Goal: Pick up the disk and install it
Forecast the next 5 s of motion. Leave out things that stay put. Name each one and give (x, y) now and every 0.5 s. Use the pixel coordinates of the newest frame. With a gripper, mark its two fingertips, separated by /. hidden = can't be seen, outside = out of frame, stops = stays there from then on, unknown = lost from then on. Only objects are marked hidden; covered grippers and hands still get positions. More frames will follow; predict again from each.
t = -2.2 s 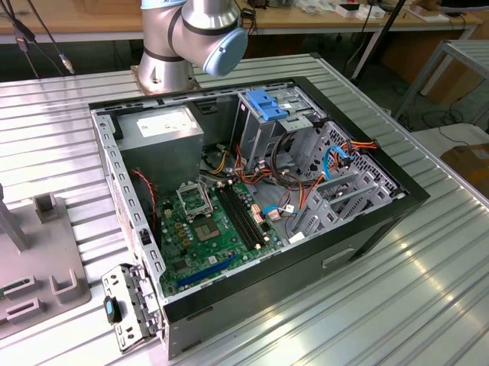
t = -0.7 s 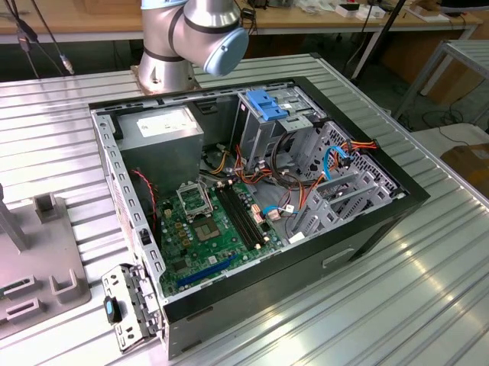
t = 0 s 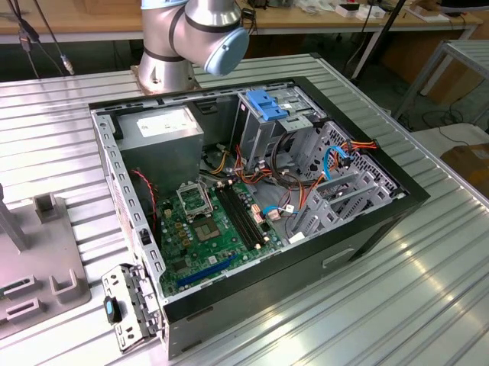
hard disk in blue caddy: hidden hidden (2, 114) (6, 103) (9, 95) (12, 89) (18, 81) (25, 74) (31, 67) (39, 62) (48, 60)
gripper: outside outside outside outside outside outside outside outside outside outside (4, 12)/(8, 26)

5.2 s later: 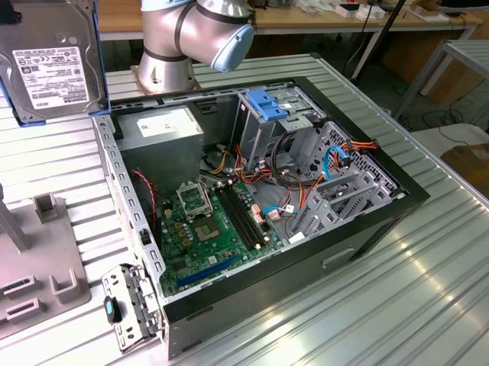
hard disk in blue caddy: (51, 59) (89, 56) (111, 54) (141, 52) (154, 51) (173, 50) (189, 48) (194, 48) (199, 47) (203, 47) (207, 47)
gripper: (15, 12)/(19, 25) (58, 11)/(64, 24) (79, 11)/(85, 23) (119, 10)/(126, 21) (136, 9)/(144, 21) (155, 9)/(164, 20) (167, 9)/(176, 19) (175, 9)/(184, 19) (181, 9)/(190, 19) (185, 9)/(194, 19) (189, 8)/(198, 19)

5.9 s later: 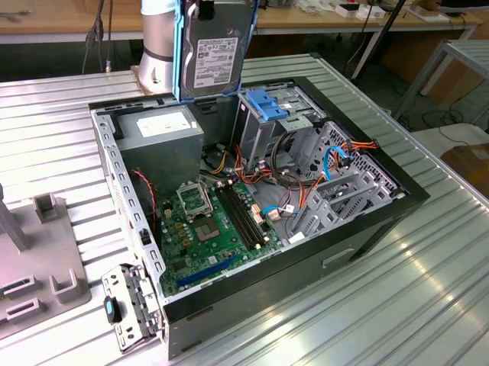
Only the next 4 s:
hard disk in blue caddy: (214, 47) (219, 47) (224, 48) (228, 50) (229, 51) (231, 53) (232, 54) stops
gripper: (196, 8)/(205, 19) (202, 8)/(211, 19) (206, 11)/(216, 21) (210, 15)/(220, 26) (212, 17)/(222, 28) (214, 19)/(224, 29) (216, 20)/(226, 31) stops

